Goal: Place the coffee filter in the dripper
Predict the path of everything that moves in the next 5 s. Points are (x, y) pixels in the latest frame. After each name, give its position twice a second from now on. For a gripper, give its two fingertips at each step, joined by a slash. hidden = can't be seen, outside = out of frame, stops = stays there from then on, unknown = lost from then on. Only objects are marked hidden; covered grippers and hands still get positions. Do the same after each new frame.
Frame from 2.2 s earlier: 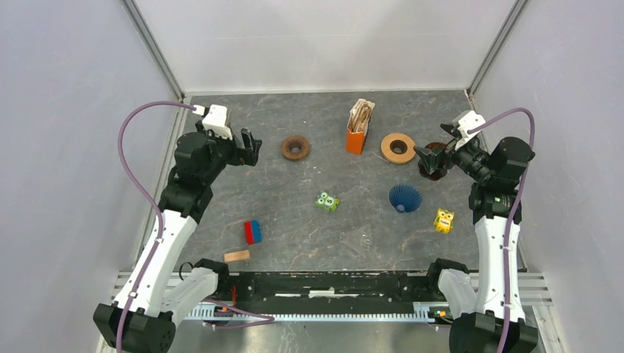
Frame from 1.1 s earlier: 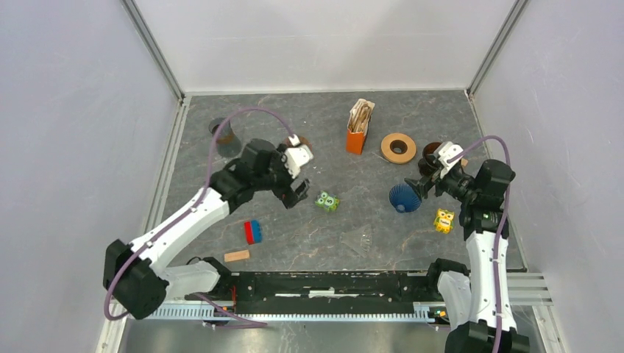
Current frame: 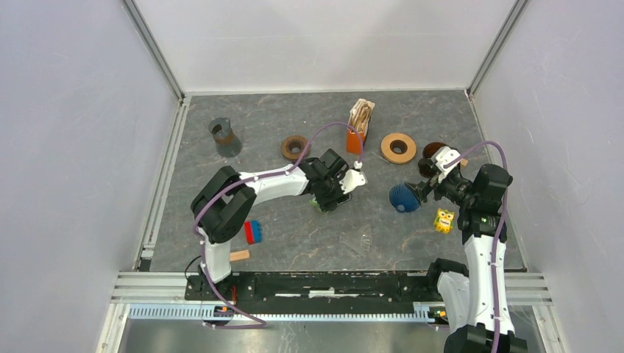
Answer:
green owl toy: (323, 202) (261, 199) (245, 200) stops
dark brown cup: (435, 161) (435, 161) (435, 161) (434, 161) (431, 157) (401, 154) (342, 175) (327, 194) (321, 193) (313, 200) (313, 200)
robot's left gripper: (328, 195)/(333, 208) (269, 190)/(274, 198) (247, 169)/(263, 184) (258, 152)/(278, 168) (257, 153)/(278, 170) (255, 151)/(276, 168) (249, 141)/(273, 155) (248, 142)/(273, 156) (248, 144)/(272, 158) stops
robot's right gripper: (406, 182)/(426, 160) (413, 176)/(438, 158) (444, 160)/(469, 152) (450, 158)/(465, 155) (450, 147)/(450, 147) (422, 133)/(422, 133) (344, 163)/(344, 163) (333, 181)/(333, 181) (325, 177)/(325, 177) (315, 185)/(319, 178) (358, 144)/(372, 130)

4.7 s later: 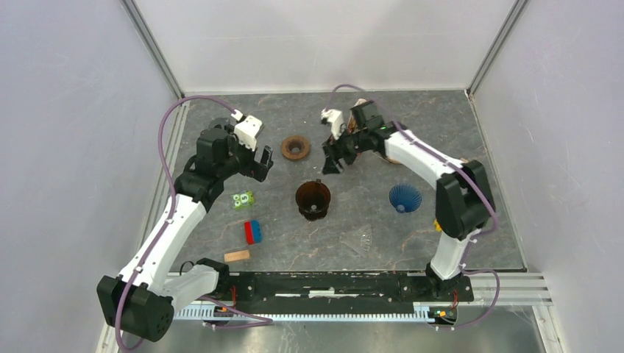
light wooden ring: (398, 148) (398, 149) (400, 149) (400, 147) (391, 142) (325, 179) (313, 190) stops
robot's left gripper: (249, 148)/(272, 162) (250, 147)/(274, 161) (250, 149)/(274, 164) (250, 149)/(274, 164) (244, 147)/(269, 161) (215, 142)/(243, 144) (214, 139)/(243, 141) (215, 141)/(244, 144) (222, 142)/(250, 147) (239, 152)/(264, 163) (242, 153)/(266, 165)
robot's right gripper: (324, 171)/(333, 158) (371, 155)/(388, 138) (384, 160)/(399, 145) (386, 161)/(395, 151) (384, 141)/(390, 133) (319, 200)/(317, 189) (317, 211)/(315, 200) (316, 214)/(314, 202) (318, 211)/(314, 184) (363, 216)/(363, 192) (369, 234)/(366, 216)

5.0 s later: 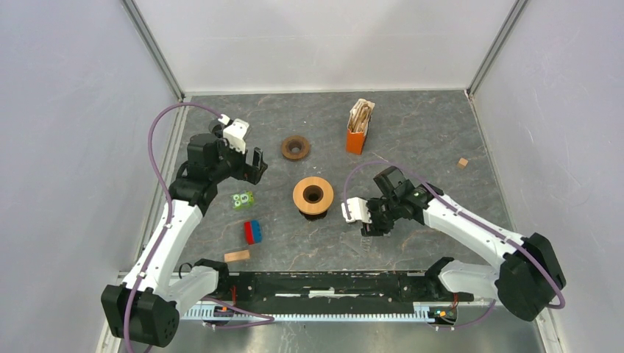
clear glass dripper: (358, 241) (347, 226) (336, 212) (319, 181) (312, 160) (311, 154) (309, 158) (311, 173) (312, 186) stops
robot's left gripper: (242, 154)/(266, 165) (243, 155)/(267, 167) (252, 155)/(274, 169) (270, 141)/(291, 157) (284, 145)/(303, 159) (292, 147)/(304, 156) (301, 153)/(301, 153) (306, 174)/(306, 174) (305, 184)/(305, 184) stops
robot's right gripper: (368, 234)/(365, 217) (358, 228)/(358, 226) (344, 209)/(344, 209) (329, 165)/(329, 165) (325, 148)/(325, 148) (324, 144)/(324, 144) (323, 150)/(324, 149) (335, 173)/(341, 149) (332, 207)/(325, 184) (324, 205)/(320, 195) (318, 201)/(318, 201)

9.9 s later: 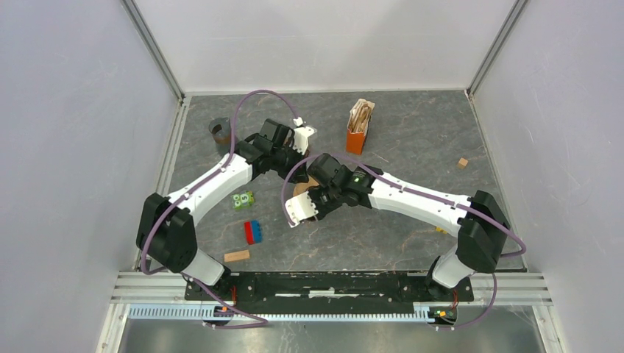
robot's left gripper: (307, 182)/(307, 182) (307, 182)/(307, 182) (307, 181)/(307, 181) (307, 182)/(307, 182) (304, 182)/(306, 183) (295, 188)/(301, 192) (301, 187)/(304, 189) (305, 187)/(306, 188) (307, 185)/(307, 185) (303, 184)/(305, 186) (298, 178)/(308, 185)
robot's right gripper: (319, 202)/(319, 202) (318, 202)/(318, 202) (317, 203)/(316, 198) (321, 206)/(317, 196) (323, 201)/(319, 189) (326, 202)/(322, 189) (330, 202)/(326, 189) (334, 200)/(330, 186) (338, 199)/(335, 186) (339, 198)/(336, 185) (343, 194)/(341, 179)

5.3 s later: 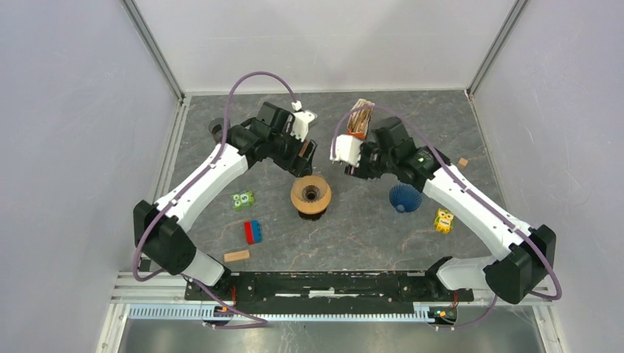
robot's left gripper: (294, 161)/(311, 172) (288, 142)/(306, 154) (290, 146)/(307, 158) stops
robot's right gripper: (357, 170)/(360, 155) (362, 107)/(373, 97) (352, 111)/(362, 104) (359, 115)/(366, 110) (362, 122)/(369, 116) (361, 117)/(368, 110) (356, 125)/(363, 117) (358, 131)/(362, 127) (361, 124)/(361, 124) (362, 118)/(362, 118) (360, 122)/(364, 116)

